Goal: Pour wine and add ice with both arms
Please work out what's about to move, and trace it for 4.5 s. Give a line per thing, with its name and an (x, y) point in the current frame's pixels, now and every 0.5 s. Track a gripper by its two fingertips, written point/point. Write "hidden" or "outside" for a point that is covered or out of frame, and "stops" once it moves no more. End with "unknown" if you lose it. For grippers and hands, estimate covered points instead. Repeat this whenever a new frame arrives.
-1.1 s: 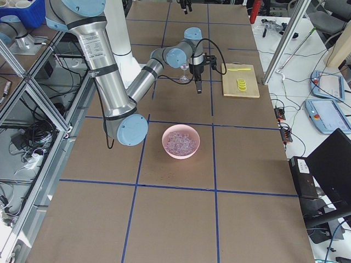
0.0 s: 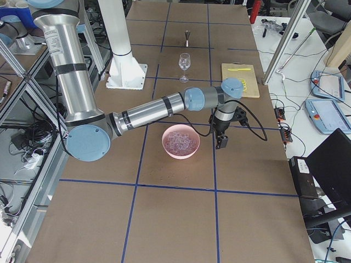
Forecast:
robot's right gripper: (211, 134)/(217, 148) (209, 150)/(214, 168) (208, 153)/(212, 172) (206, 155)/(208, 174) (200, 166)/(202, 186) (200, 172)/(201, 192) stops

